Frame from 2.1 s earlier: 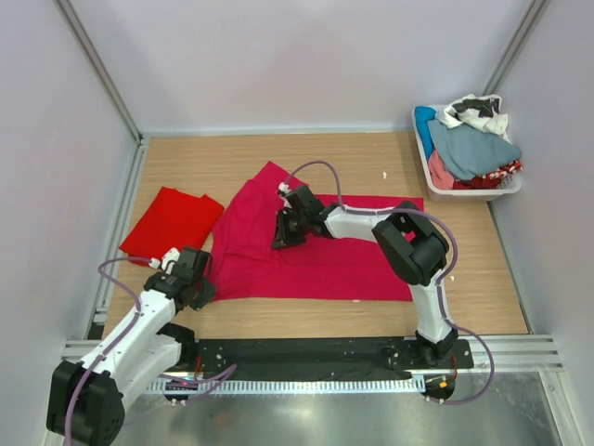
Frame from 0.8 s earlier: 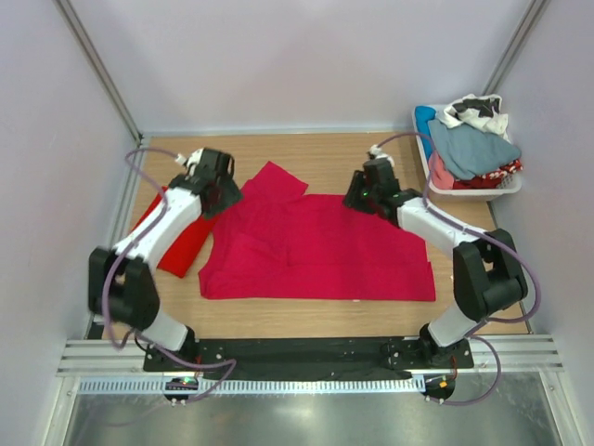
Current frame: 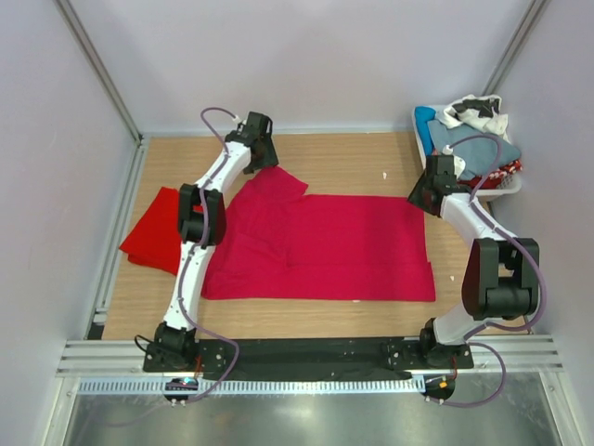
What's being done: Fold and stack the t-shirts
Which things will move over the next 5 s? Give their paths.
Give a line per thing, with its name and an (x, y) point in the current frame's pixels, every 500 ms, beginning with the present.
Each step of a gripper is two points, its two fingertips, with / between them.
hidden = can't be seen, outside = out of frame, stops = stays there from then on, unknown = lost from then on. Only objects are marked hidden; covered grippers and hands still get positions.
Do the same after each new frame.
robot's left gripper: (256, 171)/(273, 165) (264, 174)/(270, 173) (267, 174)/(267, 174) (266, 175)/(266, 175) (265, 173)/(265, 173) (264, 165)/(264, 165) (258, 165)/(258, 165) (238, 174)/(238, 174) (239, 175)/(239, 175) (240, 175)/(240, 175) (244, 173)/(244, 173)
robot's right gripper: (414, 200)/(424, 206) (418, 204)/(431, 211) (420, 203)/(434, 210) (418, 204)/(431, 211) (414, 204)/(426, 210) (401, 189)/(418, 194) (392, 184)/(408, 187) (387, 185)/(403, 187) (392, 185)/(407, 187) (395, 185)/(407, 188) (398, 187)/(406, 189)

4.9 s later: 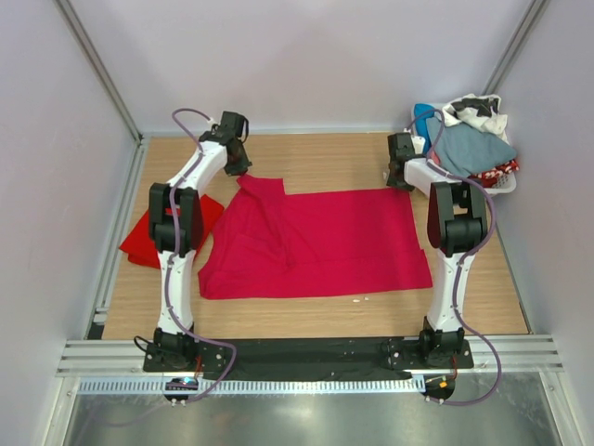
crimson t-shirt: (309, 242) (309, 242) (309, 241) (310, 239) (312, 240) (312, 242) (311, 246) (312, 254) (313, 259) stops
robot's left gripper: (243, 173)/(243, 173) (246, 173)/(246, 173) (247, 173)/(247, 173) (261, 155)/(261, 155) (255, 173)/(255, 173) (252, 170)/(252, 170) (244, 178)/(244, 178) (241, 200)/(241, 200) (237, 210)/(237, 210) (238, 229)/(238, 229) (235, 249)/(236, 249)
robot's right gripper: (398, 187)/(406, 189) (399, 191)/(411, 193) (403, 192)/(403, 192) (412, 189)/(413, 189) (416, 196)/(416, 196) (415, 206)/(415, 206) (415, 213)/(415, 213) (417, 226)/(417, 227) (424, 234)/(424, 235) (425, 237)/(425, 237) (423, 249)/(424, 250)

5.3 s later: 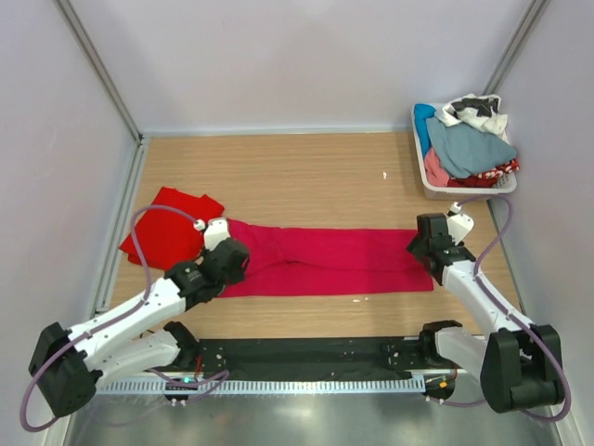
folded red t-shirt: (172, 231) (172, 231) (172, 231) (172, 231) (170, 231) (163, 230) stops
robot's left gripper: (227, 269)/(239, 267) (217, 269)/(238, 263) (210, 258)/(225, 250) (218, 239)/(227, 233) (211, 235)/(218, 230) (192, 234)/(198, 227) (207, 237)/(219, 228) (217, 236)/(222, 232) (223, 230)/(223, 230) stops
robot's right gripper: (417, 247)/(433, 260) (417, 244)/(430, 253) (422, 258)/(423, 259) (426, 248)/(431, 253) (387, 228)/(395, 232) (318, 234)/(332, 234) (269, 243)/(282, 240) (266, 246)/(267, 246) (272, 256)/(272, 256) (278, 286)/(290, 281) (259, 263)/(270, 258)

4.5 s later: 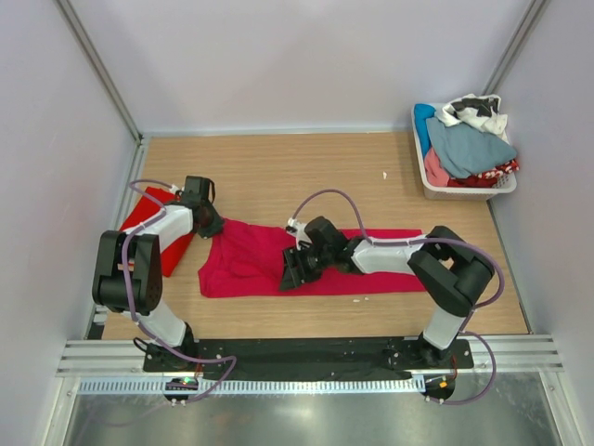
robot's right gripper: (280, 288)/(292, 284) (252, 256)/(263, 250) (242, 259)/(254, 255) (241, 276)/(252, 272) (256, 302)/(266, 298) (251, 291)/(262, 287) (261, 275)/(274, 271) (265, 270)/(274, 268) (271, 269)/(271, 269) (246, 288)/(246, 288) (226, 305)/(242, 296)

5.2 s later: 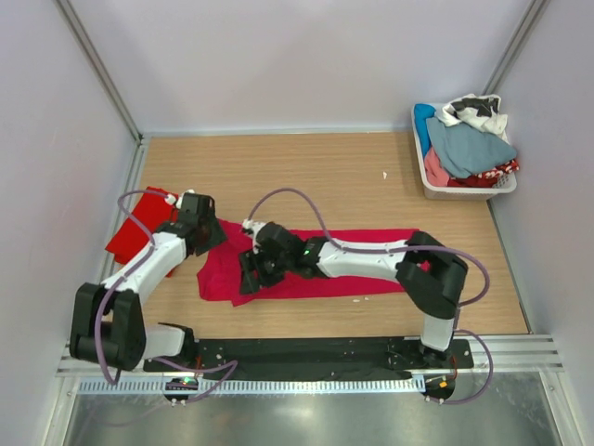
crimson t-shirt: (311, 263) (311, 263) (311, 261) (311, 239) (309, 221) (308, 222) (281, 242) (287, 241) (288, 241) (288, 241) (294, 234)
robot's left gripper: (211, 246)/(223, 239) (206, 259)/(216, 253) (216, 255)/(223, 251) (235, 211)/(235, 211) (254, 162)/(254, 162) (258, 160)/(258, 160) (265, 159)/(265, 159) (285, 161)/(301, 148) (230, 149)/(257, 134) (219, 240)/(246, 226) (221, 256)/(247, 243)
robot's right gripper: (242, 290)/(257, 283) (313, 244)/(335, 241) (346, 257)/(373, 254) (344, 273)/(370, 269) (343, 280)/(360, 275) (338, 280)/(338, 280) (245, 323)/(261, 308) (300, 244)/(320, 240) (316, 229)/(332, 231) (309, 197)/(320, 203) (317, 189)/(318, 190)

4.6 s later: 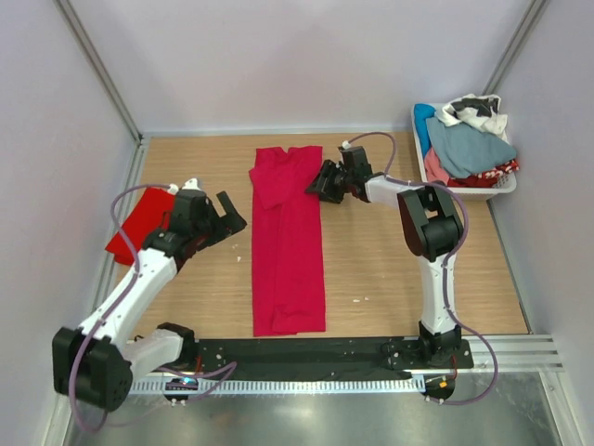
crimson t-shirt: (288, 241) (296, 231) (301, 227) (302, 227) (302, 227) (302, 227) (303, 229) (305, 231) (305, 232) (305, 229) (305, 207)
robot's left gripper: (218, 236)/(245, 222) (223, 257)/(249, 245) (244, 268)/(269, 258) (254, 294)/(276, 287) (261, 304)/(274, 300) (263, 307)/(272, 304) (270, 309)/(270, 309) (267, 310)/(275, 307) (270, 317)/(275, 315) (268, 313)/(268, 313) (281, 246)/(281, 246)
robot's right gripper: (307, 192)/(317, 198) (323, 187)/(323, 187) (337, 190)/(351, 199) (332, 276)/(347, 278) (324, 313)/(336, 314) (334, 315)/(334, 315) (339, 318)/(339, 318) (343, 321)/(344, 322) (343, 321)/(344, 322) (341, 311)/(341, 311) (334, 236)/(335, 236)

